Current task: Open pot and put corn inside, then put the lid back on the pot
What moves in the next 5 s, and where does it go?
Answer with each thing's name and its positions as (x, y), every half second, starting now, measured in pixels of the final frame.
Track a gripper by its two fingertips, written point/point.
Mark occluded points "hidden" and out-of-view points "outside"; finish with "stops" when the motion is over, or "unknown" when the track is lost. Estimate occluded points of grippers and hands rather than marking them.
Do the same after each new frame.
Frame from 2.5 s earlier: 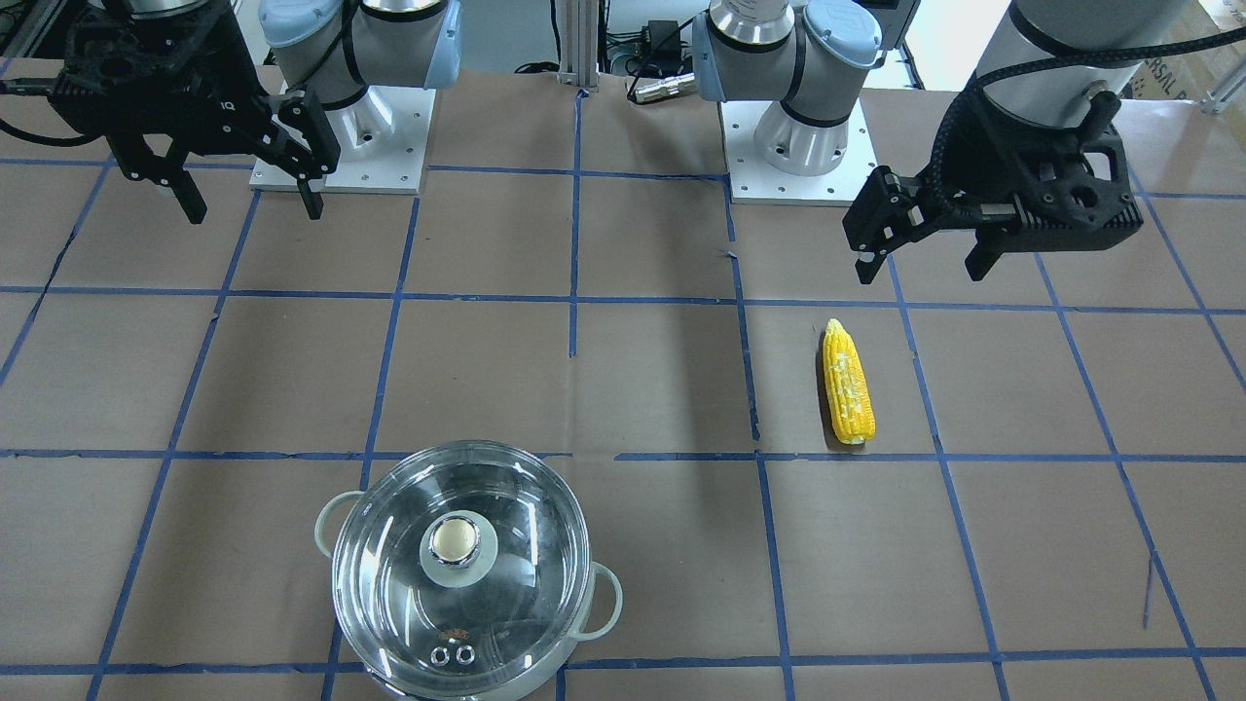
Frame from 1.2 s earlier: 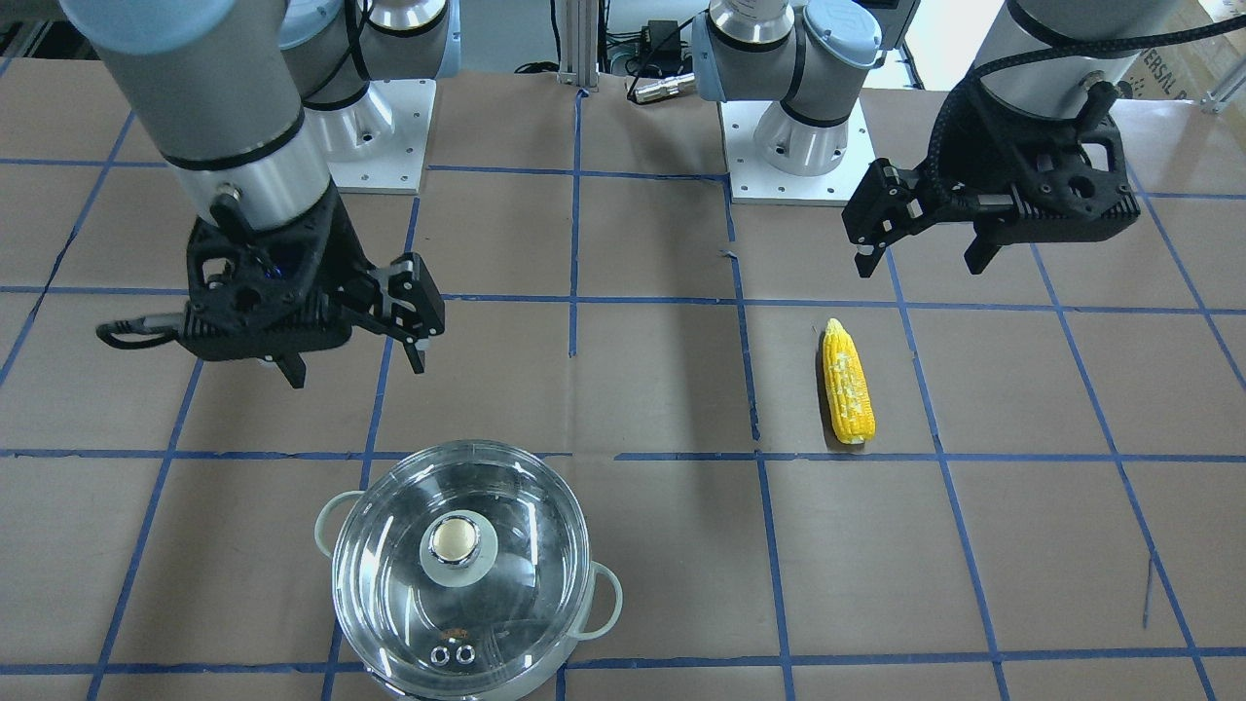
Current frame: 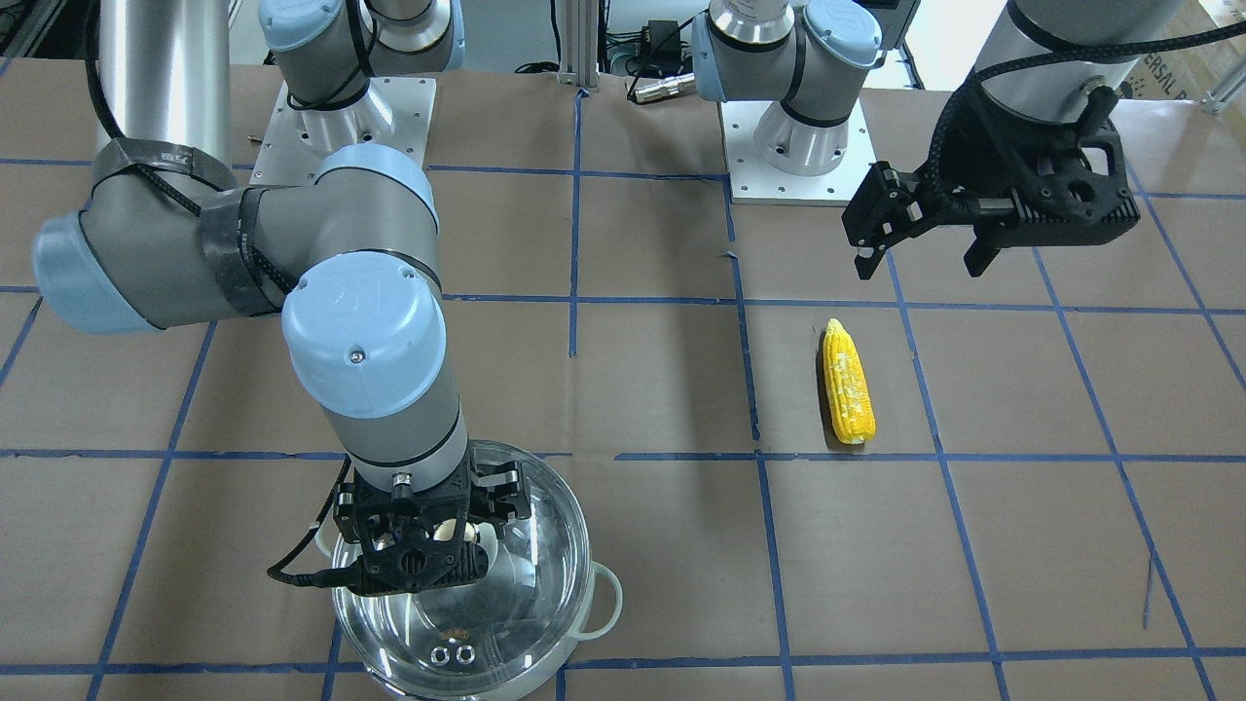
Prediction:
glass pot lid: (461, 567) (461, 567) (461, 567) (463, 566) (466, 565) (466, 561) (399, 480) (338, 398) (313, 311) (288, 225) (280, 198)
robot's left gripper: (965, 270)/(864, 273) (965, 269)/(865, 273) (966, 269)/(865, 272) (966, 268)/(865, 271) (963, 270)/(862, 273) (962, 265)/(861, 267) (950, 293)/(856, 294) (924, 360)/(847, 358) (885, 370)/(820, 366) (867, 387)/(805, 383) (856, 383)/(827, 382)
robot's right gripper: (494, 529)/(398, 542) (489, 534)/(407, 545) (487, 541)/(413, 551) (483, 543)/(419, 552) (481, 543)/(425, 551) (489, 539)/(437, 547) (458, 492)/(397, 501) (352, 349)/(280, 359) (316, 233)/(241, 241) (308, 172)/(232, 180) (297, 168)/(230, 174)

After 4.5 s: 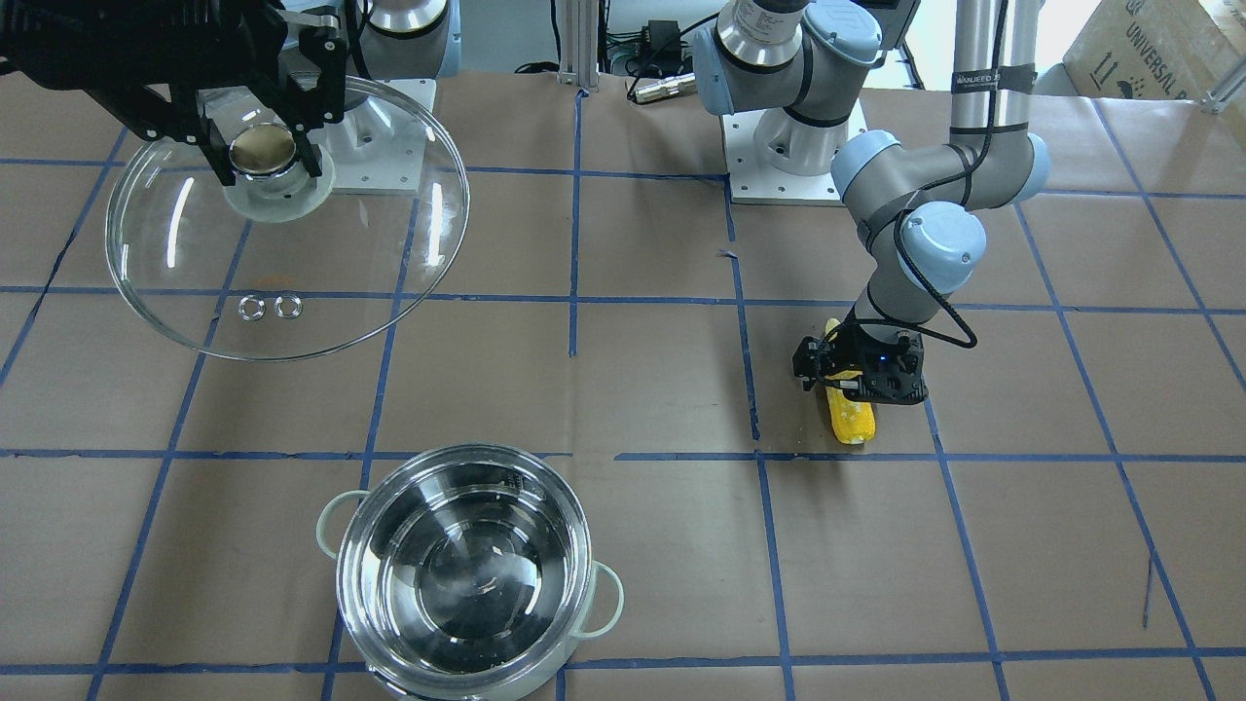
glass pot lid: (286, 218) (279, 197) (274, 183) (273, 181) (276, 188) (281, 198) (281, 201) (280, 201) (279, 201) (295, 242) (317, 296)
yellow corn cob: (847, 384) (854, 394) (828, 417) (741, 462) (648, 504) (554, 544) (510, 556) (480, 560) (450, 564) stops
robot's left gripper: (866, 386)/(805, 383) (857, 384)/(830, 383) (857, 408)/(837, 408) (770, 450)/(748, 450) (615, 513)/(590, 508) (568, 529)/(543, 524) (529, 550)/(505, 546) (517, 568)/(493, 565) (542, 564)/(469, 556) (603, 556)/(507, 546) (759, 479)/(662, 466)
robot's right gripper: (308, 171)/(233, 178) (293, 167)/(227, 172) (284, 145)/(225, 147) (283, 145)/(225, 147) (289, 164)/(232, 166) (293, 168)/(236, 170) (294, 167)/(236, 169) (292, 167)/(235, 169) (292, 166)/(234, 169) (291, 174)/(233, 176) (328, 253)/(270, 258)

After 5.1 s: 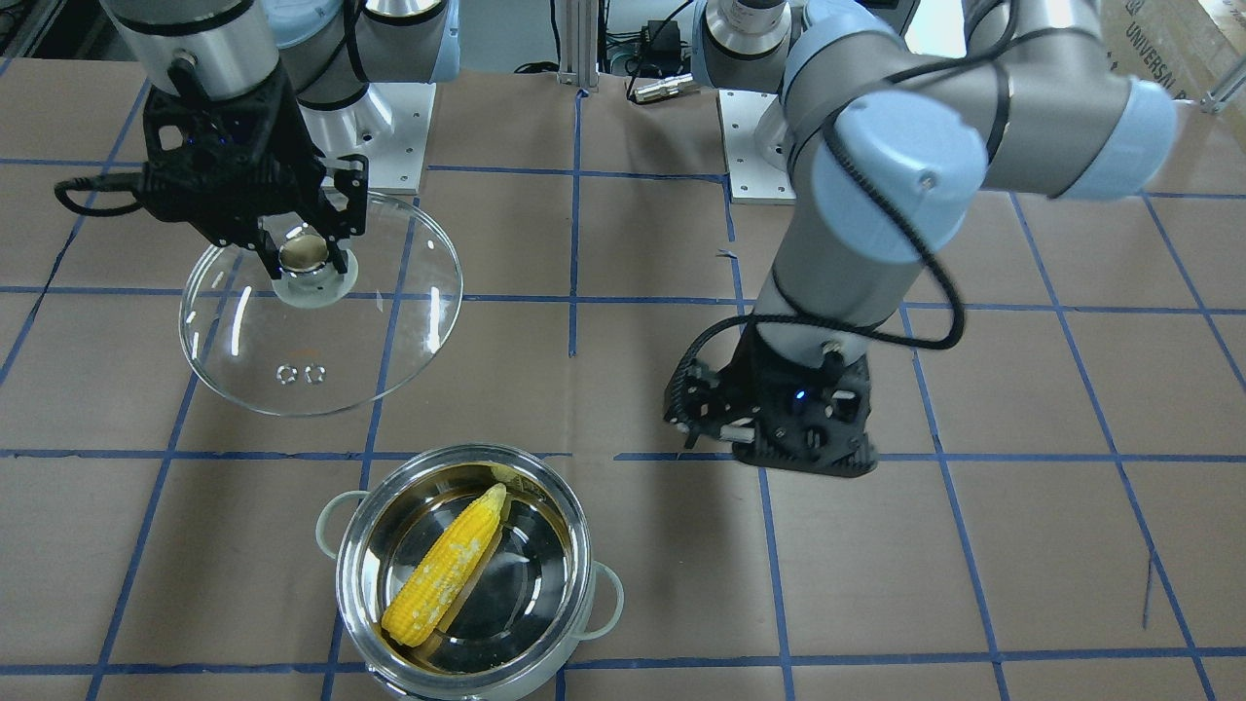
glass pot lid: (321, 306) (378, 403) (414, 462) (439, 494) (463, 526) (472, 540) (469, 542) (464, 550) (456, 566) stops
robot's left gripper: (789, 450)/(692, 439) (902, 282)/(805, 279) (935, 248)/(835, 248) (957, 242)/(854, 244) (964, 251)/(861, 255) stops
robot's right gripper: (339, 273)/(282, 278) (398, 373)/(342, 380) (454, 460)/(400, 469) (490, 511)/(440, 521) (492, 521)/(442, 532) (489, 525)/(439, 536) (484, 527)/(433, 537) (481, 530)/(428, 541) (472, 544)/(417, 556) (475, 559)/(420, 571) (479, 554)/(426, 566)

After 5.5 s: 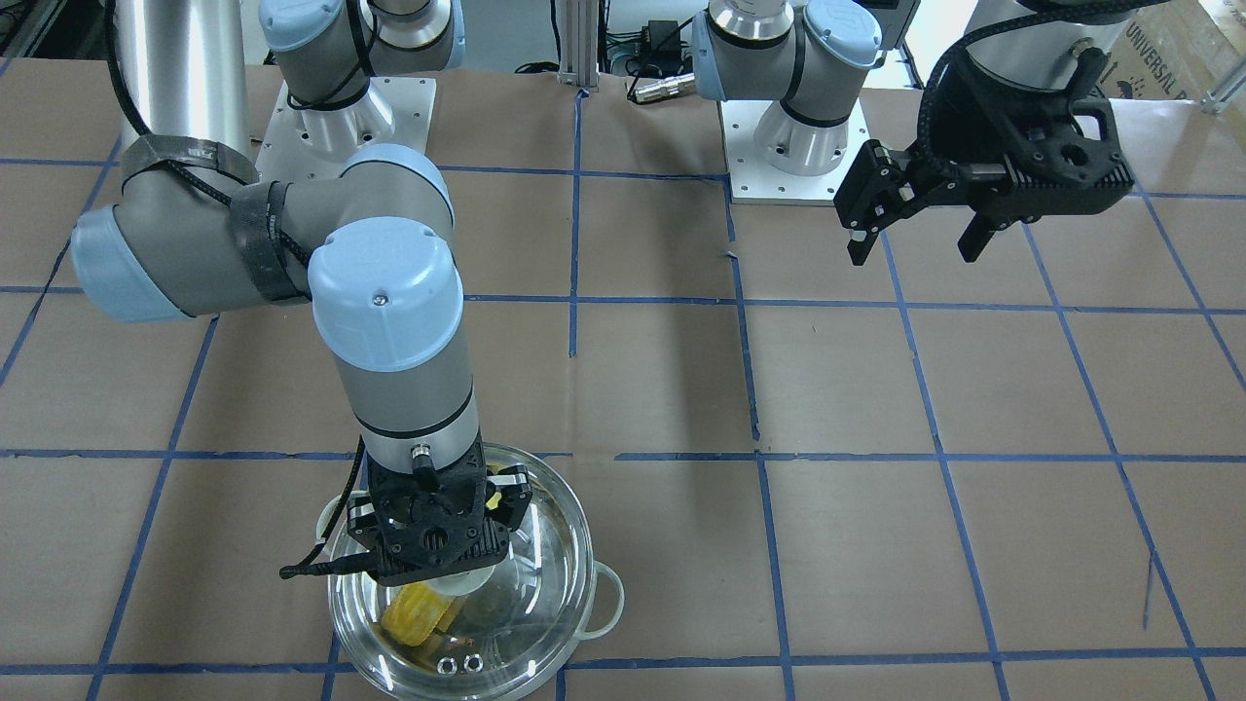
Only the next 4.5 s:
robot's right gripper: (480, 551)/(427, 563) (482, 549)/(429, 561) (482, 545)/(430, 557) (481, 543)/(430, 554) (487, 540)/(425, 554) (482, 530)/(383, 551) (387, 420)/(280, 435) (320, 304)/(212, 313) (285, 264)/(164, 273) (275, 244)/(152, 252)

